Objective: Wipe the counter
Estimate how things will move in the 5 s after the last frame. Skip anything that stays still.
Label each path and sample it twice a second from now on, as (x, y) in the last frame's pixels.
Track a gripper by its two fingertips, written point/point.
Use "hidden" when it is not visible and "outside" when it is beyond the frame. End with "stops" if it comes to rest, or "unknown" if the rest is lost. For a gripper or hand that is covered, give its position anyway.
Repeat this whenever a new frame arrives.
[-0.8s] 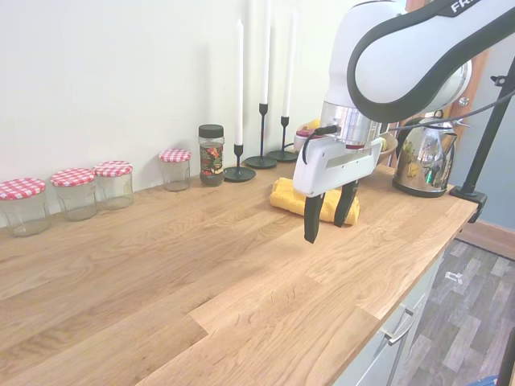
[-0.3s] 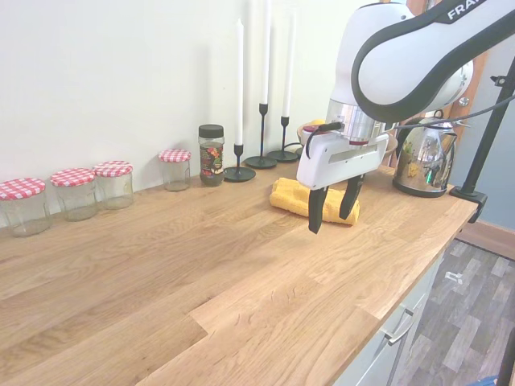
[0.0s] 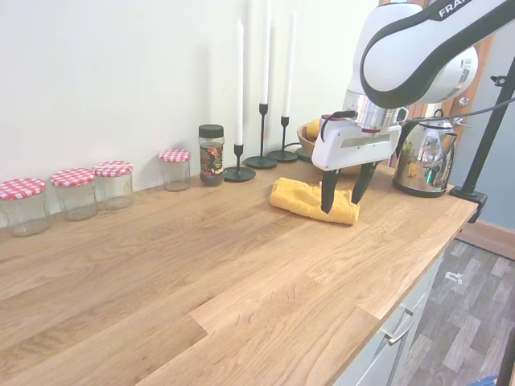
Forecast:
yellow towel: (314, 202) (314, 202) (314, 202) (314, 202) (314, 201) (315, 200) (317, 199) (323, 198) (323, 198) (305, 199) (258, 220)
robot gripper: (326, 211)/(355, 203) (347, 189)/(373, 184) (344, 197)/(371, 192) (344, 206)/(370, 202) (343, 208)/(369, 205) (345, 207)/(366, 205) (349, 205)/(363, 203) (356, 202)/(361, 199) (356, 202)/(361, 199) (338, 204)/(344, 201) (295, 224)/(302, 220)

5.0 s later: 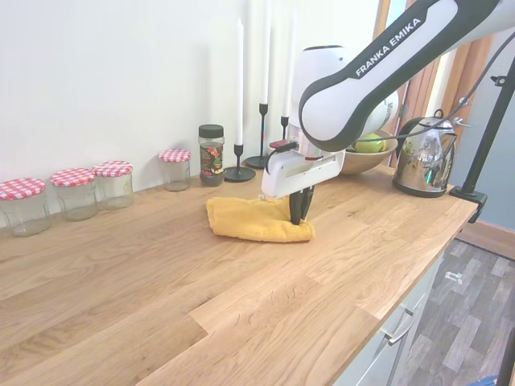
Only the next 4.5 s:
yellow towel: (258, 220) (215, 252) (209, 257) (257, 230) (299, 207) (323, 199) (338, 196) stops
robot gripper: (295, 224)/(302, 220) (260, 254)/(266, 248) (256, 259)/(263, 253) (297, 232)/(303, 227) (332, 211)/(338, 207) (355, 203)/(361, 201) (370, 201)/(376, 199) (369, 201)/(377, 199) (367, 202)/(381, 201) (365, 191)/(389, 189)

